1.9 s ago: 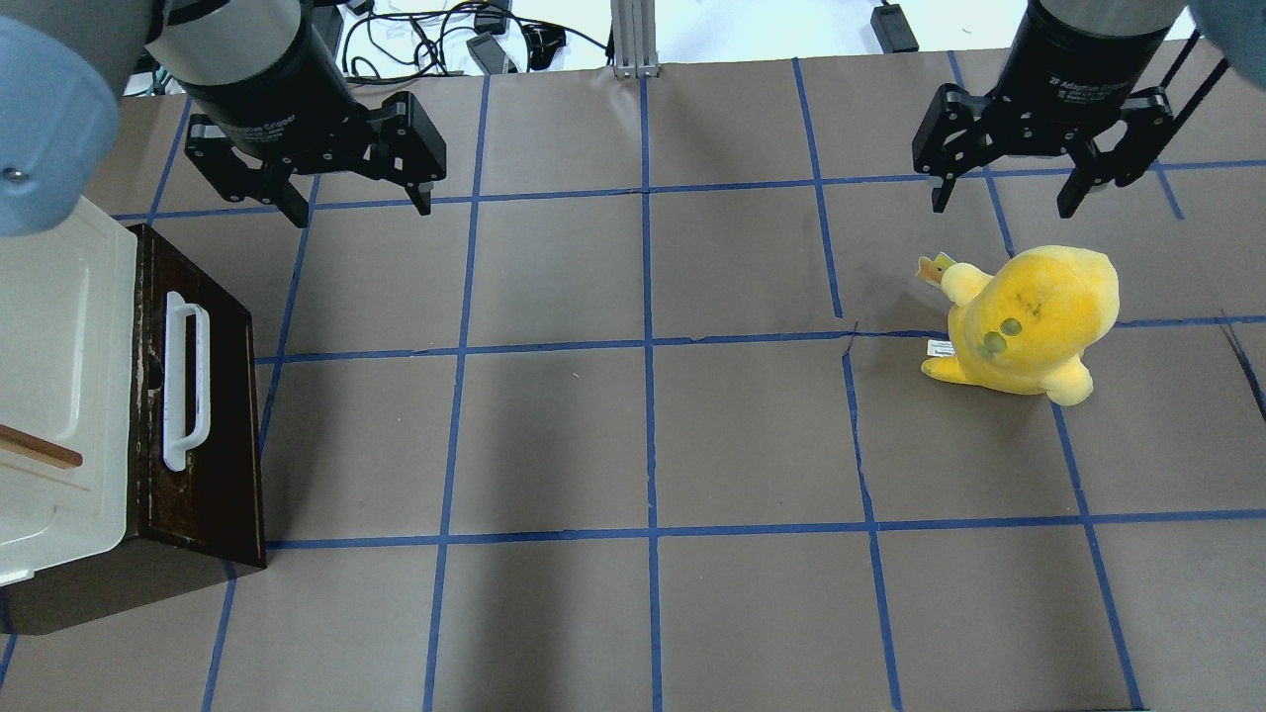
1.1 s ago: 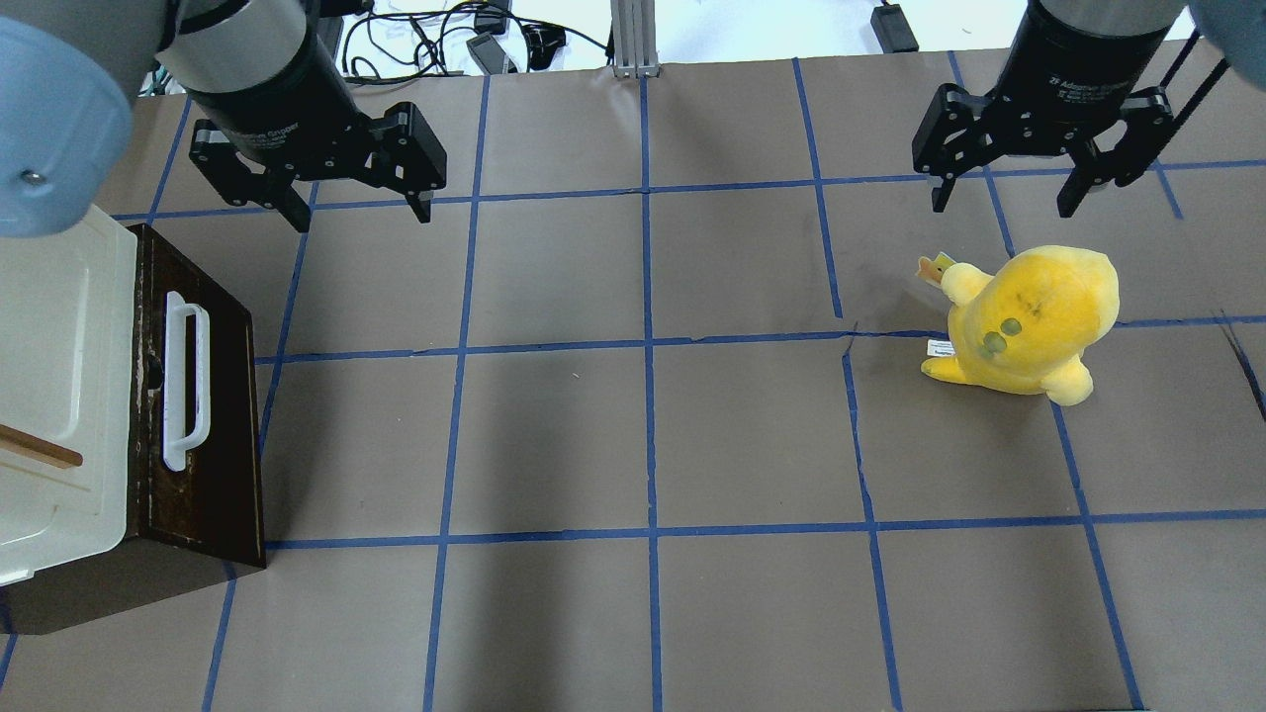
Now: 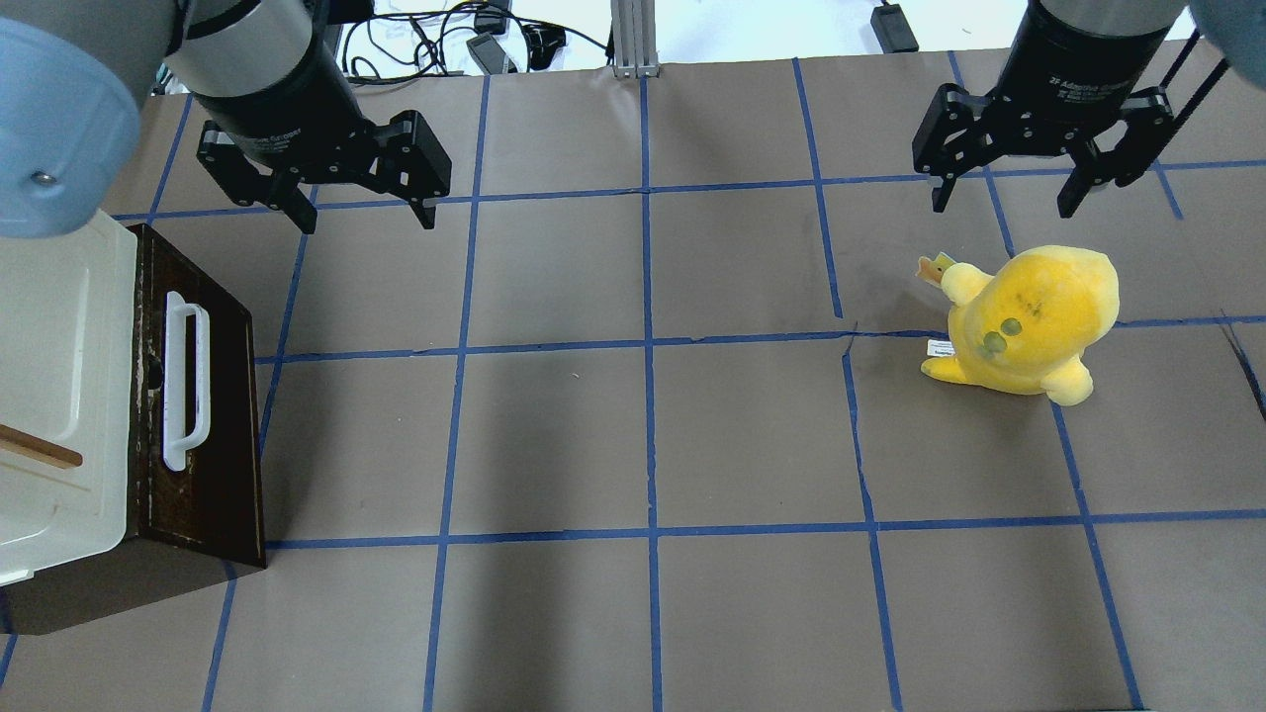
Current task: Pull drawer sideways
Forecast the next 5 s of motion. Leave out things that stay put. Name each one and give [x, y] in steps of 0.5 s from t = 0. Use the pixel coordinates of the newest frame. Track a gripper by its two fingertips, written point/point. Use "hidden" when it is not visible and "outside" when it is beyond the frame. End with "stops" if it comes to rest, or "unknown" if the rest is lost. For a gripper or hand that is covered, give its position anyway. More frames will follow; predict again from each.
robot's left gripper: [318, 226]/[427, 219] [340, 284]/[442, 274] [345, 390]/[437, 385] [262, 391]/[353, 404] [189, 332]/[266, 374] [193, 328]/[257, 374] [200, 335]/[257, 380] [192, 333]/[239, 375] [175, 338]/[220, 377] [176, 351]/[203, 373] [180, 358]/[195, 369]

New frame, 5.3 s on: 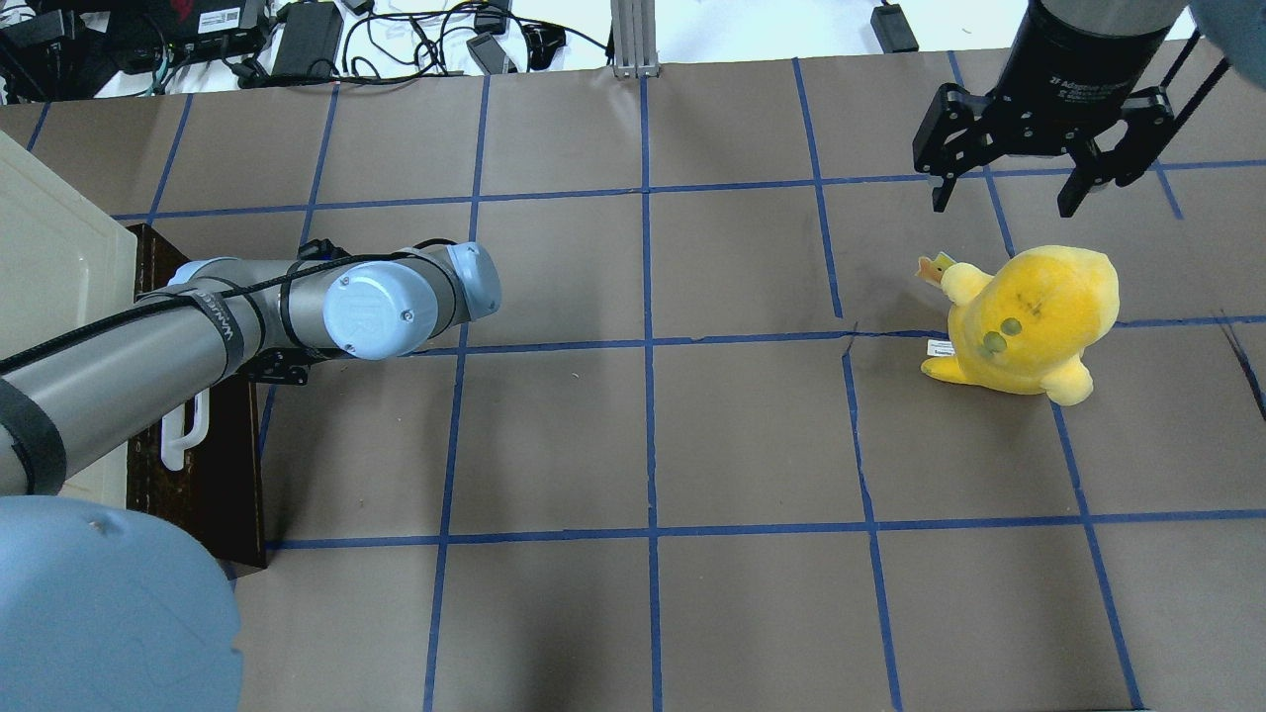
dark wooden drawer with white handle: [107, 405] [107, 405] [109, 405] [115, 403] [120, 402] [130, 400] [143, 398] [159, 394] [170, 391] [180, 389] [191, 386]
robot's left gripper: [181, 357]/[195, 369] [183, 357]/[197, 368] [184, 355]/[199, 366] [187, 356]/[202, 368] [195, 355]/[209, 367] [204, 353]/[218, 365] [216, 349]/[230, 361] [234, 344]/[247, 356] [248, 338]/[261, 351] [256, 334]/[268, 346] [263, 331]/[275, 344]

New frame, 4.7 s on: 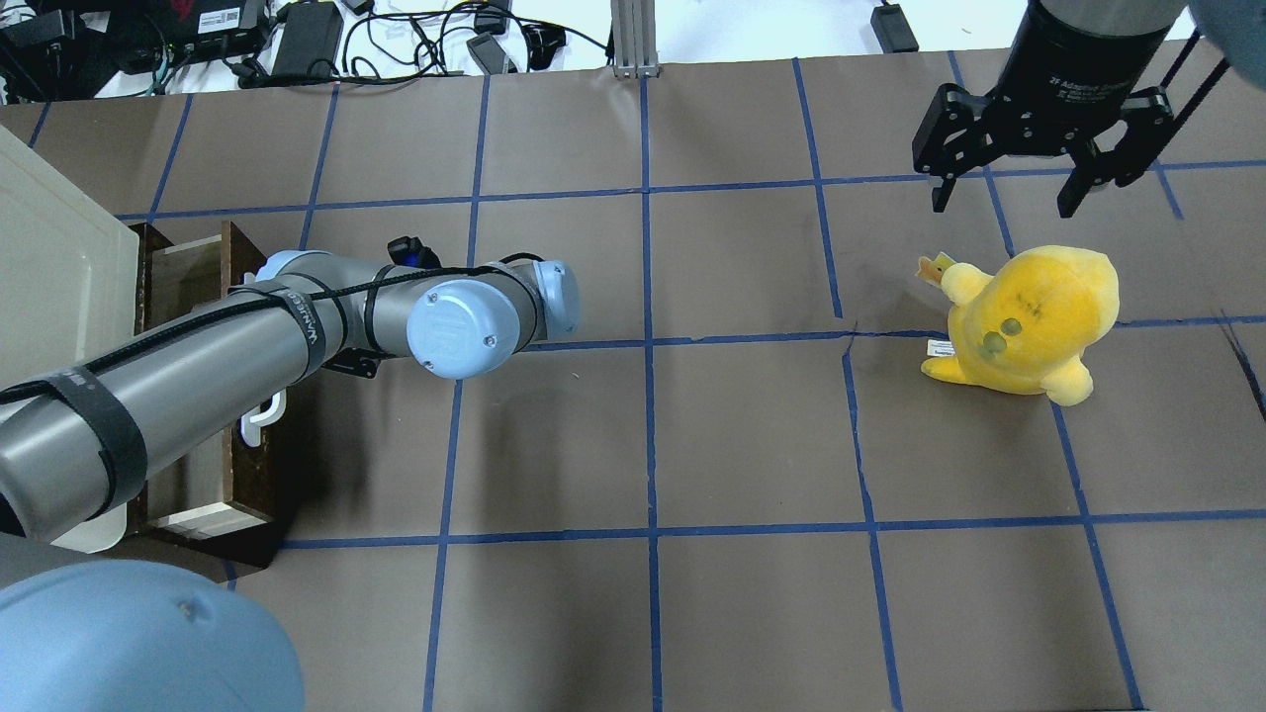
dark wooden drawer with white handle: [184, 388] [196, 385] [205, 382] [210, 382] stops
robot's left gripper: [260, 333]/[272, 346] [270, 330]/[281, 343] [281, 325]/[292, 338] [287, 324]/[298, 338] [288, 318]/[306, 341] [286, 298]/[325, 347] [301, 261]/[371, 310] [308, 256]/[408, 276] [330, 256]/[435, 240] [313, 226]/[417, 213] [279, 212]/[385, 202]

